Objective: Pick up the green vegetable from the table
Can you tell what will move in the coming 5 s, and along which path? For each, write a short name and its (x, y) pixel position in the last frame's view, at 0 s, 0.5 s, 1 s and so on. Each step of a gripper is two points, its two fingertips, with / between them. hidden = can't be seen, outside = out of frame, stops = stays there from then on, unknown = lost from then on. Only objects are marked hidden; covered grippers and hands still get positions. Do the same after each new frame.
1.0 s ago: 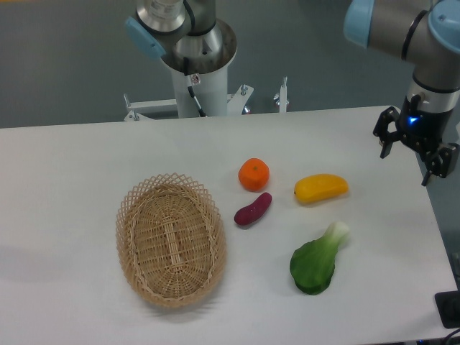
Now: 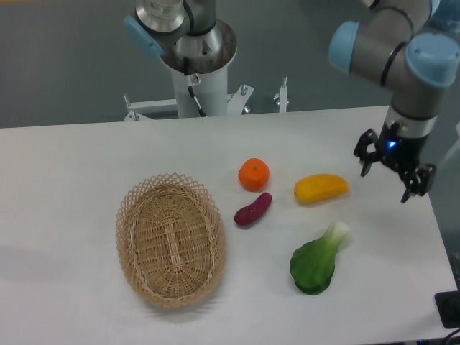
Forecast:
green bok choy: (317, 262) (317, 262) (317, 262) (317, 262) (317, 262) (317, 262) (318, 262) (324, 263) (323, 246) (314, 223) (315, 210)
gripper: (403, 195)/(367, 171) (382, 227)/(345, 206) (374, 242)/(338, 222) (356, 241)/(324, 219) (353, 247)/(322, 225) (349, 246)/(321, 226) (346, 243)/(328, 230) (345, 241)/(333, 233) (352, 221)/(338, 213) (344, 194)/(329, 185) (342, 189)/(328, 180)

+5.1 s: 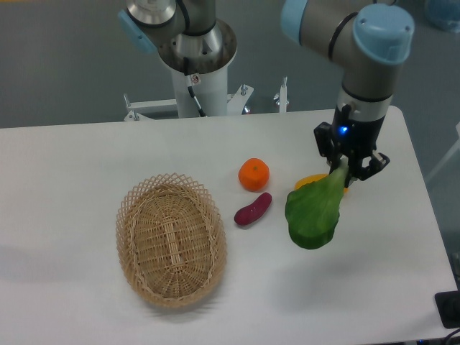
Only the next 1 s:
green bok choy: (316, 208) (318, 193) (318, 189)
gripper: (346, 185)/(332, 175) (350, 175)/(335, 165) (350, 168)/(336, 158)

